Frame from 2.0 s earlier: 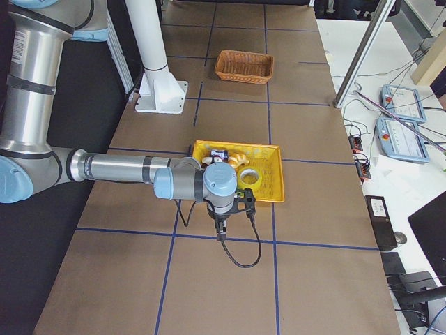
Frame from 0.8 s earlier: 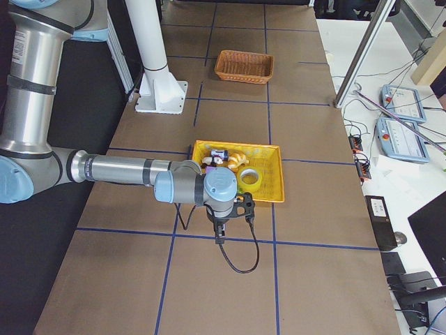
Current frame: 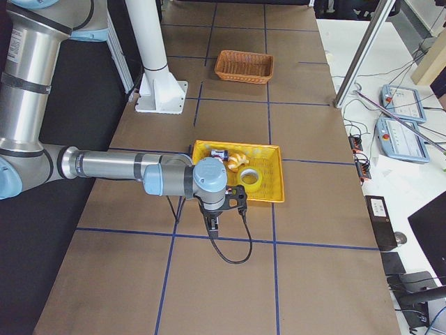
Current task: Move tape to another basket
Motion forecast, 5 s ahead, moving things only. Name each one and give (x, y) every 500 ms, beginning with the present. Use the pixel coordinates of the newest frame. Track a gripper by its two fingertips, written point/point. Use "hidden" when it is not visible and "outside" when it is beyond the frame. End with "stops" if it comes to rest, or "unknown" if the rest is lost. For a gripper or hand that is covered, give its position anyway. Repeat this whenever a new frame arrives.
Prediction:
left gripper: (214, 238)/(215, 234) (215, 238)/(216, 234) (224, 229)/(225, 225) (234, 219)/(235, 215) (246, 208)/(245, 203) (257, 197)/(257, 191) (260, 192)/(259, 185) (258, 190)/(257, 184) (257, 190)/(256, 185) (256, 189)/(256, 185) (257, 184)/(256, 180)

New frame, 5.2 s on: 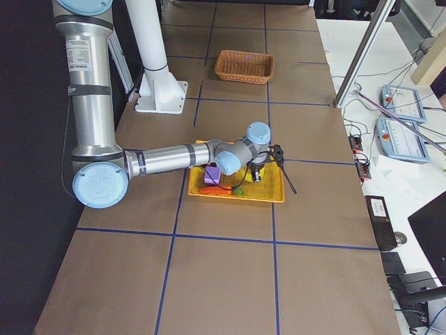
yellow tape roll: (252, 171) (249, 137) (246, 103) (240, 76) (231, 55) (229, 43) (229, 33) (228, 25) (225, 24) stops
left gripper: (257, 181)/(256, 177) (254, 147)/(253, 143) (251, 112)/(250, 108) (243, 82)/(243, 81) (232, 60)/(232, 63) (228, 48)/(228, 53) (227, 39)/(227, 44) (226, 31)/(225, 37) (223, 30)/(223, 36) (221, 30)/(220, 35) (220, 28)/(219, 36)
right gripper: outside outside outside outside (256, 20)/(255, 17) (247, 18)/(247, 14) (237, 15)/(237, 10) (228, 13)/(228, 7) (226, 13)/(227, 7) stops

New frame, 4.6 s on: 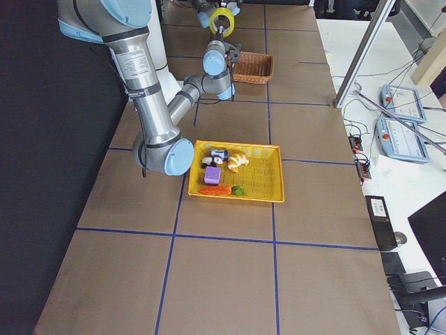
yellow tape roll: (222, 22) (223, 22) (225, 22) (229, 31) (235, 43) (241, 56) (242, 62) (241, 66) stops
left gripper: (220, 29)/(220, 35) (220, 28)/(218, 36) (221, 27)/(219, 37) (229, 43)/(226, 50) (239, 64)/(235, 68) (249, 86)/(244, 86) (252, 94)/(247, 93) (252, 95)/(247, 94) (253, 112)/(249, 110) (256, 154)/(255, 150) (252, 194)/(254, 190)
right gripper: (224, 13)/(224, 6) (225, 12)/(226, 7) (227, 12)/(227, 7) (231, 24)/(232, 20) (237, 41)/(237, 36) (242, 58)/(241, 53) (244, 66)/(243, 61) (244, 69)/(243, 64) (246, 59)/(246, 54) (252, 28)/(252, 24) outside

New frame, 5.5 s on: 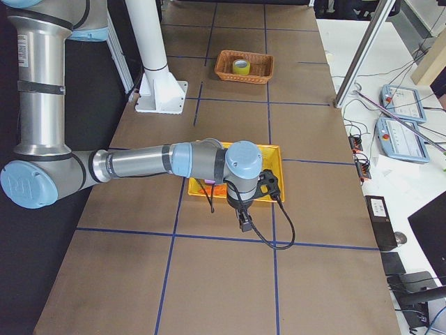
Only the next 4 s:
left gripper: (245, 232)/(250, 228) (239, 232)/(244, 229) (233, 233)/(238, 230) (227, 234)/(233, 230) (225, 234)/(231, 231) stops

